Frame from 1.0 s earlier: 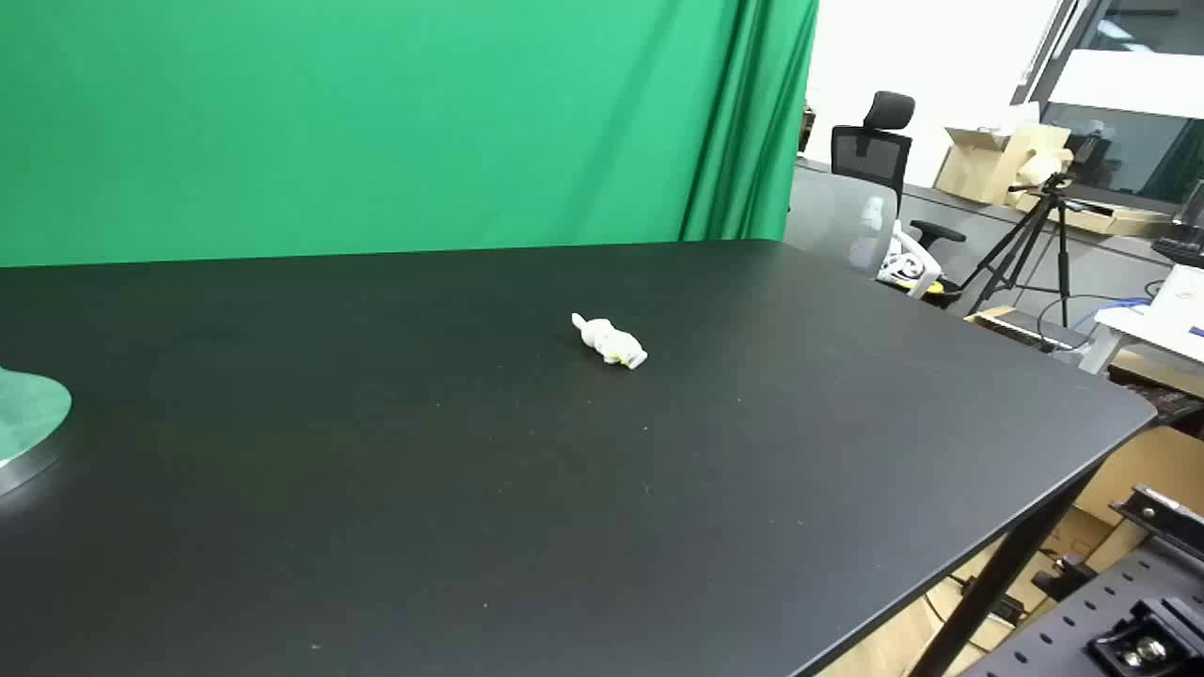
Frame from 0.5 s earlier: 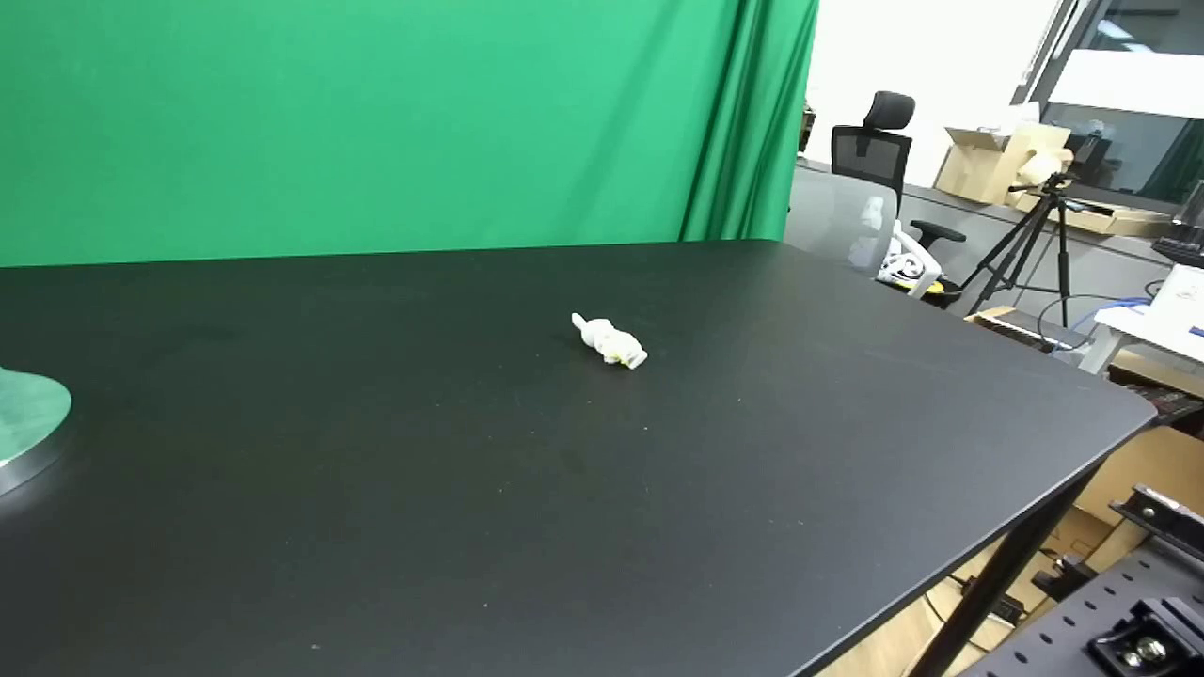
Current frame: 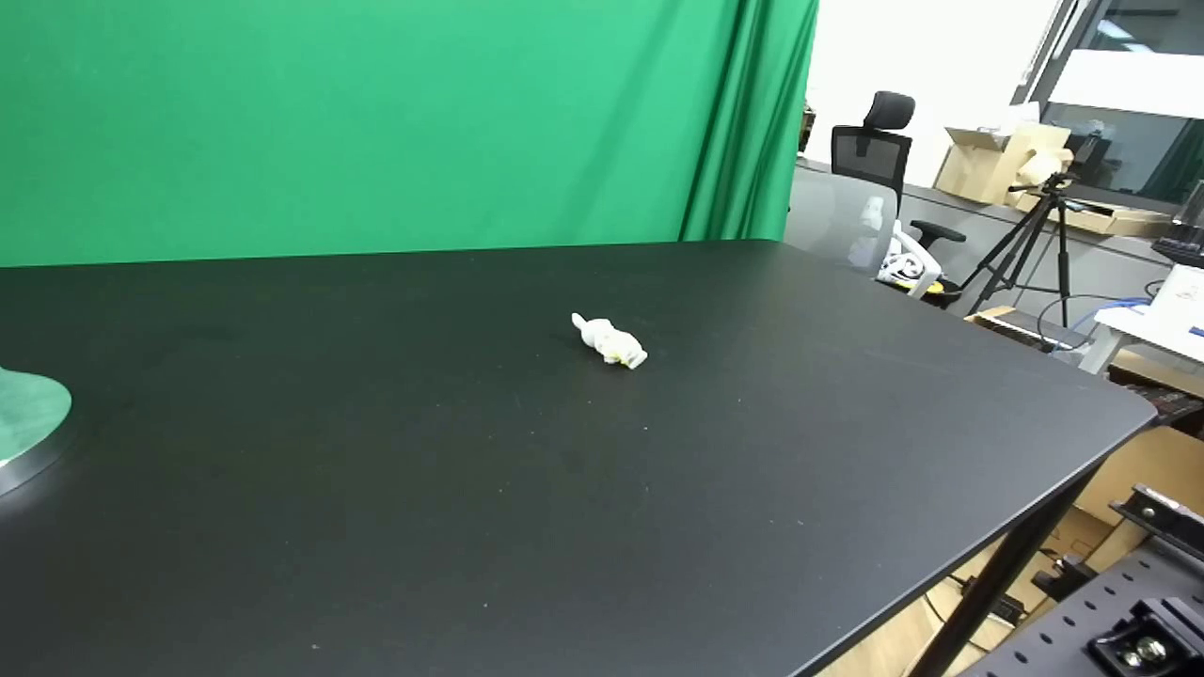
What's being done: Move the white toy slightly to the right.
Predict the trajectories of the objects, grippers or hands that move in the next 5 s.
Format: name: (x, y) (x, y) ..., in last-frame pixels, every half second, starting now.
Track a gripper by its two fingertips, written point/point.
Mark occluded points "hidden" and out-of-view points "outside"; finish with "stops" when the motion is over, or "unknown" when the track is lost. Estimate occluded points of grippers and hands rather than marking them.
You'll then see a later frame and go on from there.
white toy figure: (609, 342) (609, 342) (609, 342) (609, 342) (609, 342) (609, 342) (610, 342) (611, 342) (610, 334) (606, 301) (623, 291)
black two-finger gripper: outside outside (623, 63)/(689, 62) (614, 113)/(678, 107) (601, 201)/(662, 190) (590, 273)/(649, 257) (591, 313)/(644, 294) (598, 335)/(638, 319) (603, 344)/(632, 329) (601, 315)/(626, 300) (618, 301)/(643, 288)

